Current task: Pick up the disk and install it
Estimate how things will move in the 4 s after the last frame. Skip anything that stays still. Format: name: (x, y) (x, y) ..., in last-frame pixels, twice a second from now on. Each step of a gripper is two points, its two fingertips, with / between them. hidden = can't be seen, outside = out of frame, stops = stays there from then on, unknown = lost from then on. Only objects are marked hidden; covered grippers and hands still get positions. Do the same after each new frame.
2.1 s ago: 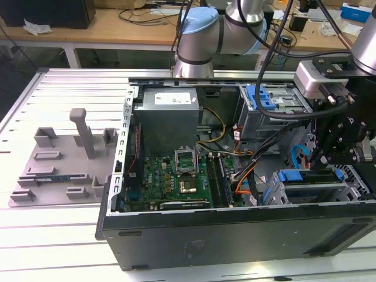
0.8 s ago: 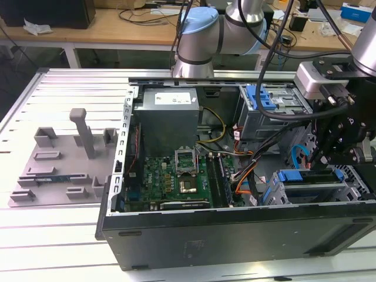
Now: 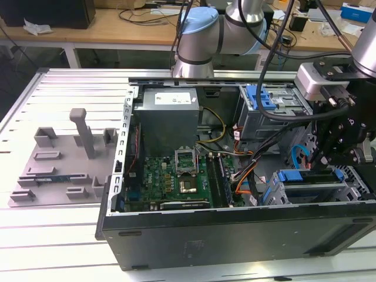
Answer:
gripper: (316, 163)/(318, 166) (316, 164)/(317, 167) (316, 165)/(317, 168) (315, 165)/(317, 168) (315, 166)/(316, 169) (313, 168)/(315, 171) (313, 167)/(315, 172) (322, 150)/(328, 160) (326, 153)/(326, 153)

